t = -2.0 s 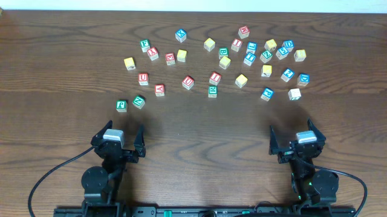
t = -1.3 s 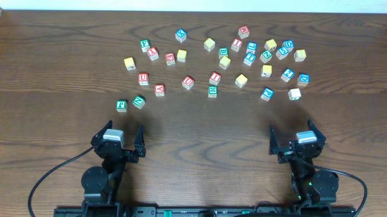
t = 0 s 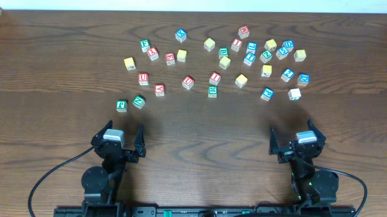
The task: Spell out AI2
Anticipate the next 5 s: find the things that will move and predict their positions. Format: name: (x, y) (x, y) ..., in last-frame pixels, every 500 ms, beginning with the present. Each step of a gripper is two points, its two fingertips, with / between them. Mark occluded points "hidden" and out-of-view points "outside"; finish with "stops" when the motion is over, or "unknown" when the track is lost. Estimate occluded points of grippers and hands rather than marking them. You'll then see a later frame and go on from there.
robot's left gripper: (113, 122)/(141, 126) (113, 122)/(141, 126) (113, 122)/(141, 126) (112, 122)/(144, 127) (108, 98)/(141, 101) (124, 88)/(152, 89) (132, 85)/(158, 85) (133, 93)/(161, 89) (138, 86)/(165, 79) (146, 90)/(171, 83) (146, 90)/(170, 85)

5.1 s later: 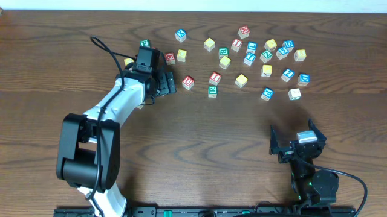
robot's left gripper: (146, 91)/(170, 85) (147, 95)/(171, 90) (153, 91)/(166, 88) (156, 90)/(163, 89) (155, 91)/(162, 92) (163, 103)/(169, 106) (165, 108)/(169, 113) (167, 104)/(170, 110) (169, 105)/(170, 111) (169, 100)/(171, 115) (168, 94)/(173, 118)

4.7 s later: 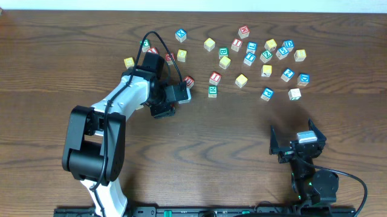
robot's left gripper: (169, 100)/(171, 115) (168, 93)/(173, 117) (167, 84)/(175, 108) (152, 54)/(180, 67) (146, 85)/(172, 76) (151, 103)/(175, 91) (154, 109)/(176, 96) (163, 109)/(180, 99) (162, 110)/(179, 101) (161, 111)/(177, 103) (164, 109)/(174, 104)

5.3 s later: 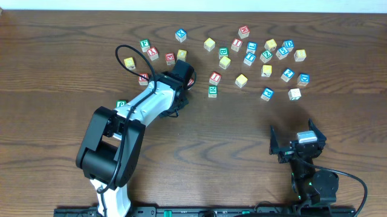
robot's left gripper: (166, 108)/(172, 105) (168, 109)/(174, 107) (178, 118)/(184, 117) (193, 124)/(200, 125) (192, 123)/(198, 123) (190, 123)/(197, 123) (186, 122)/(193, 122) (185, 122)/(192, 121) (185, 121)/(191, 121) (185, 120)/(192, 121) (182, 122)/(195, 123)

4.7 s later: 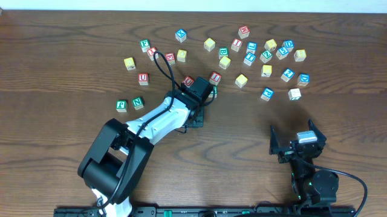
robot's left gripper: (185, 121)/(192, 121) (182, 122)/(195, 123) (180, 122)/(196, 124) (175, 98)/(203, 103) (150, 97)/(180, 102) (147, 95)/(176, 102) (172, 75)/(196, 86) (190, 69)/(211, 83) (204, 67)/(223, 82) (207, 68)/(226, 82) (207, 71)/(225, 84)

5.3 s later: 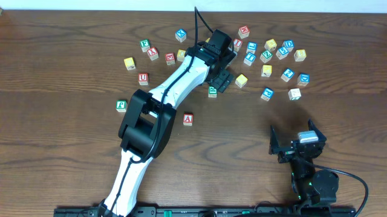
robot's left gripper: (208, 71)/(225, 84) (208, 74)/(224, 86) (209, 75)/(225, 87) (209, 72)/(224, 84) (211, 75)/(220, 82) (213, 76)/(218, 81) (215, 69)/(220, 73) (200, 57)/(208, 60) (197, 93)/(205, 95) (202, 121)/(209, 122) (201, 119)/(208, 120)

